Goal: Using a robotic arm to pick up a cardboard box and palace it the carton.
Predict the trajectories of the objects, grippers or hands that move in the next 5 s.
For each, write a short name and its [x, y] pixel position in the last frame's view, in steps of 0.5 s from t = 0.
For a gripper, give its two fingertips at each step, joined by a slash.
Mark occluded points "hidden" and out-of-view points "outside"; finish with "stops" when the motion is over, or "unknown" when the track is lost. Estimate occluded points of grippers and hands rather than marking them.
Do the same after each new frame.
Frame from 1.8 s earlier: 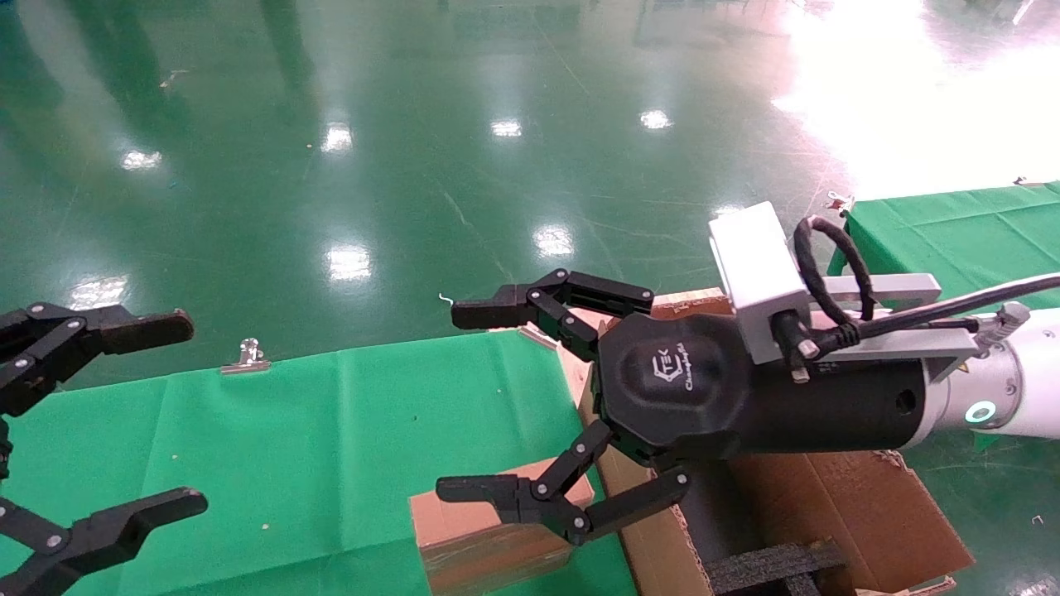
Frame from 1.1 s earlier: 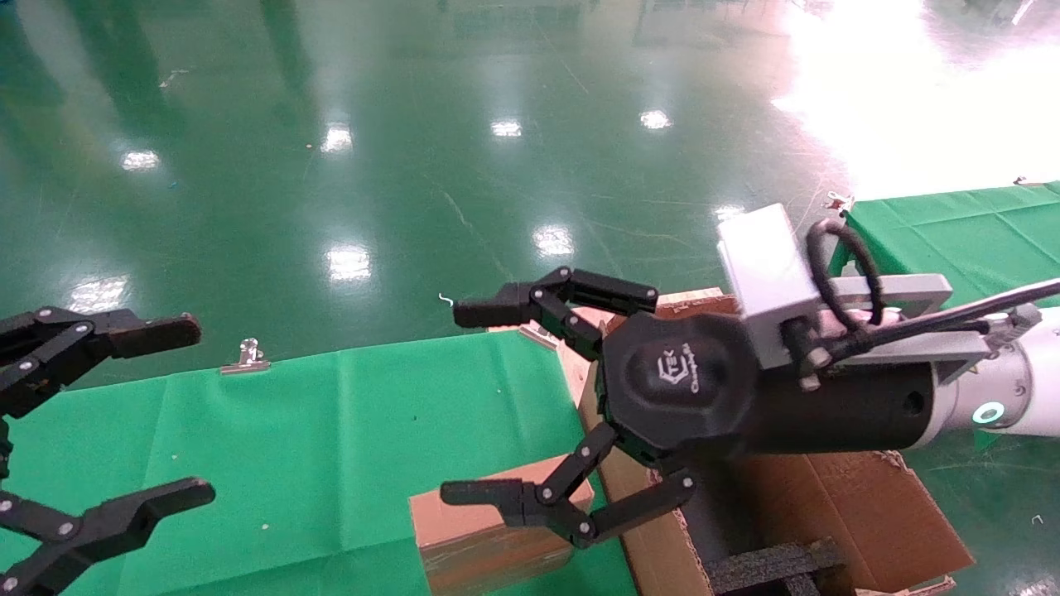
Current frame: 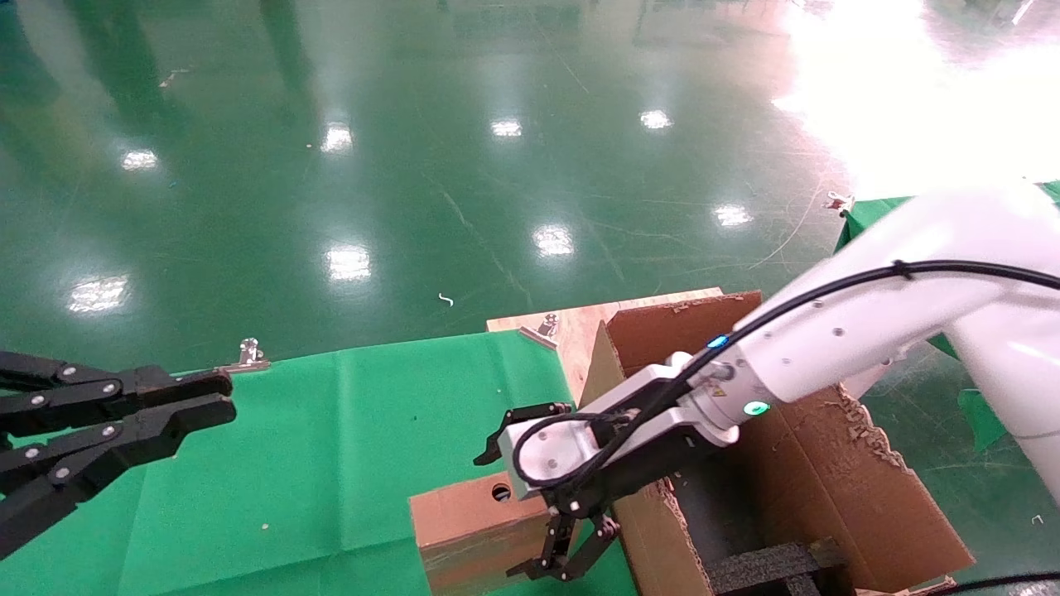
small cardboard box: [502, 528] [502, 528] [502, 528] [500, 530] [497, 509] [484, 402] [522, 297] [651, 300] [781, 302] [811, 311] [826, 324]
robot's left gripper: [147, 422]/[143, 390] [147, 409]/[146, 401] [147, 419]/[144, 392] [140, 452]/[130, 366] [121, 487]/[107, 346] [112, 499]/[98, 341] stops
robot's right gripper: [514, 553]/[487, 467] [526, 545]/[492, 469] [525, 547]/[490, 475] [516, 539]/[491, 484] [506, 519]/[492, 488] [495, 386]/[484, 359] [492, 282]/[480, 252] [610, 255]/[601, 227] [777, 273]/[772, 246] [832, 304]/[828, 277] [833, 305]/[834, 280]

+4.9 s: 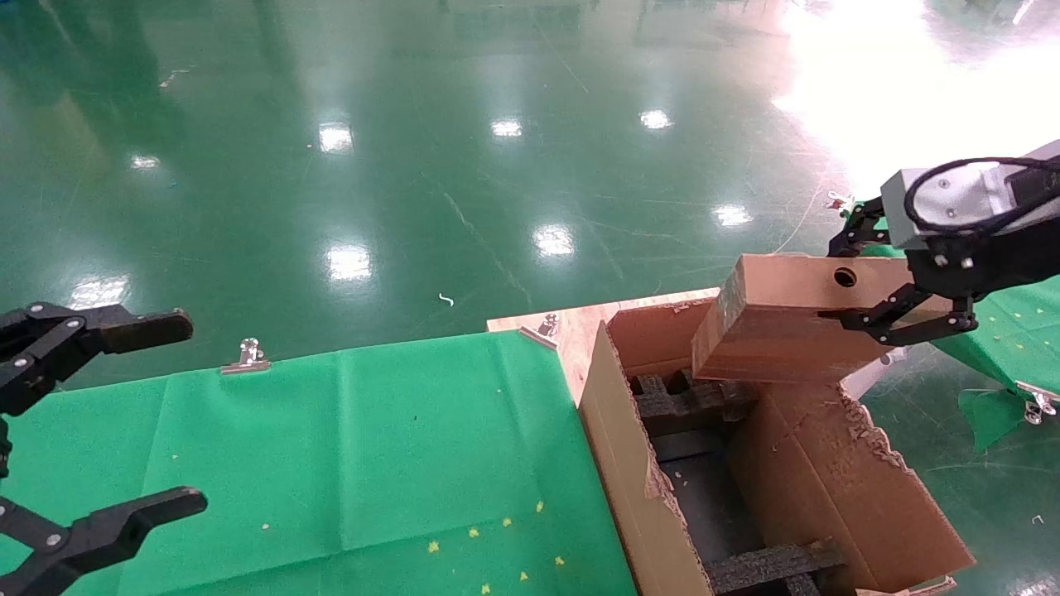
small cardboard box: [815, 318] [853, 345] [872, 385] [863, 431] [856, 445] [852, 430] [839, 431] [826, 434] [817, 441] [810, 454] [804, 470]
robot's right gripper: [830, 303]/[828, 278] [851, 319]/[861, 301] [864, 343]/[883, 334] [855, 386]/[875, 380] [853, 394]/[872, 388] [844, 392]/[863, 386] [833, 386]/[851, 379] [823, 396]/[840, 389] [809, 401]/[824, 395] [802, 429]/[816, 422] [799, 462]/[812, 457]

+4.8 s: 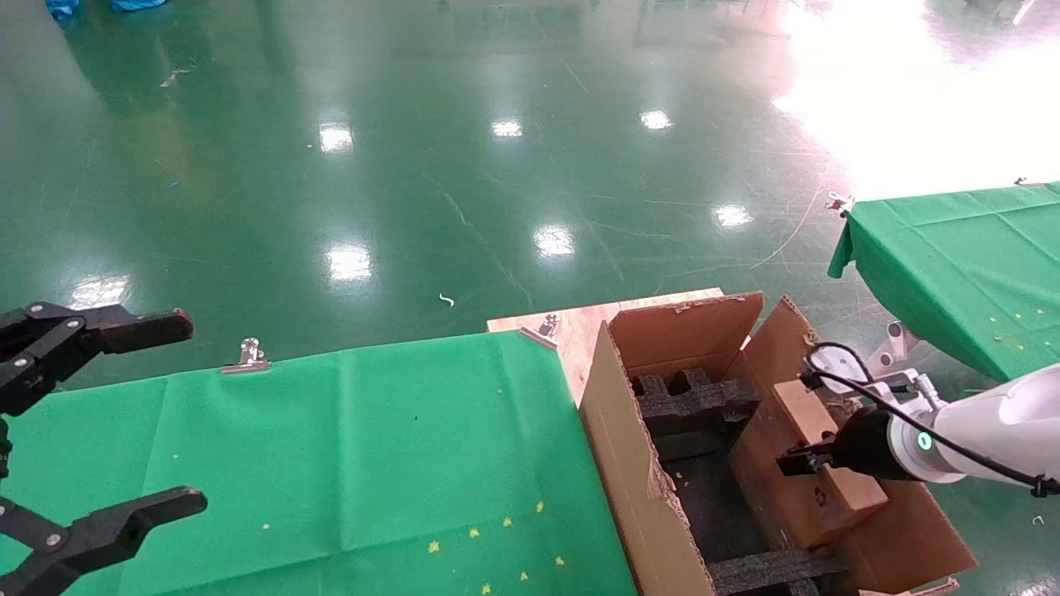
small cardboard box: [805, 465] [802, 478] [798, 485] [796, 483] [782, 482] [764, 482] stops
robot's right gripper: [800, 452]/[814, 446] [796, 480]/[809, 474] [793, 486]/[805, 481] [788, 482]/[802, 476] [783, 480]/[809, 467] [761, 431]/[805, 410] [690, 295]/[741, 266] [635, 227]/[689, 197] [623, 258]/[674, 228] [570, 325]/[614, 290] [501, 385]/[537, 334]

